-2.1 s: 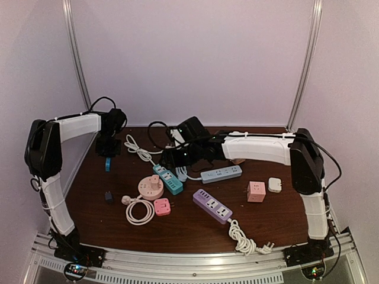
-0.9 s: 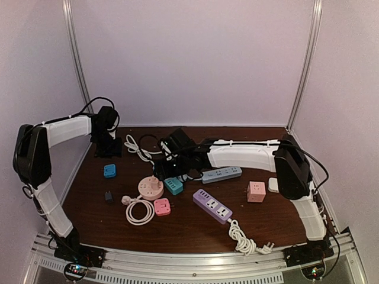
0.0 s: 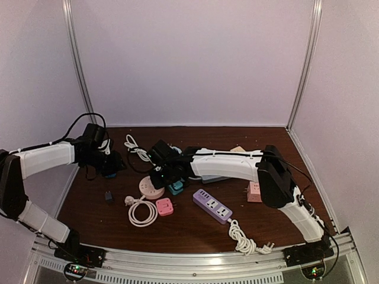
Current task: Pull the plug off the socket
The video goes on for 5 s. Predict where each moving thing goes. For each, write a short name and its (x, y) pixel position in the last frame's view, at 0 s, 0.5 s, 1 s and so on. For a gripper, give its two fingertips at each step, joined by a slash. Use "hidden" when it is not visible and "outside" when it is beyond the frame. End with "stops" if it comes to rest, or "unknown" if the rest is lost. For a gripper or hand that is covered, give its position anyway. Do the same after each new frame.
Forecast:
round pink socket with cord: (152, 188) (152, 189) (153, 191) (153, 192) (153, 192) (152, 192) (152, 192) (152, 192) (155, 192) (150, 184) (148, 181)
bright pink square adapter: (165, 206) (184, 202) stops
robot's left gripper: (118, 171)/(127, 167) (130, 184)/(136, 179) (133, 192)/(136, 189) (143, 184)/(143, 184) (148, 189)/(148, 189) (148, 189)/(148, 189) (148, 189)/(148, 189) (149, 189)/(149, 189) (147, 188)/(147, 188) (140, 194)/(140, 194) (133, 174)/(133, 174)
robot's right gripper: (154, 182)/(161, 180) (154, 183)/(160, 180) (154, 185)/(159, 182) (155, 186)/(160, 183) (153, 185)/(158, 182) (153, 185)/(158, 182) (153, 185)/(158, 182) (154, 185)/(159, 182) (156, 185)/(161, 181) (153, 176)/(158, 173) (152, 172)/(157, 169)

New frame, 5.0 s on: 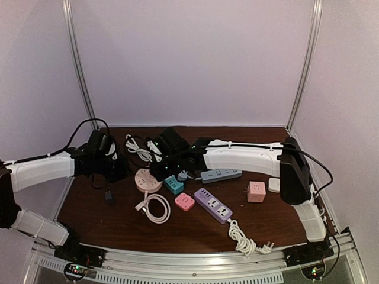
small light pink plug: hidden hidden hidden hidden (152, 181) (151, 174) (170, 155) (188, 146) (191, 150) (193, 155) (194, 156)
round pink socket with cord: (148, 180) (150, 187) (151, 190) stops
robot's left gripper: (133, 173)/(133, 173) (147, 184)/(147, 184) (150, 191)/(150, 191) (152, 191)/(152, 191) (152, 191)/(152, 191) (152, 191)/(152, 191) (149, 189)/(149, 189) (157, 159)/(157, 159) (153, 149)/(153, 149) stops
robot's right gripper: (152, 172)/(157, 169) (152, 180)/(158, 178) (153, 183)/(158, 180) (153, 184)/(158, 182) (153, 185)/(158, 182) (147, 178)/(152, 175) (169, 157)/(174, 156) (190, 141)/(194, 143) (190, 151)/(194, 153) (191, 152)/(197, 155) (195, 152)/(206, 157)

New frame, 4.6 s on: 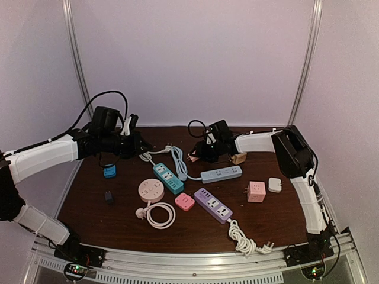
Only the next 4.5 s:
robot's left gripper: (152, 148)/(152, 148) (151, 150)/(152, 150) (143, 150)/(157, 144) (122, 145)/(142, 140) (108, 143)/(129, 138) (102, 148)/(123, 147) (80, 154)/(100, 151) (74, 163)/(94, 161) (86, 152)/(105, 154) (88, 151)/(107, 154)
robot's right gripper: (191, 154)/(200, 158) (197, 153)/(208, 157) (203, 138)/(220, 142) (227, 130)/(247, 132) (278, 133)/(298, 139) (302, 153)/(321, 160) (291, 153)/(310, 156) (291, 151)/(310, 154) stops

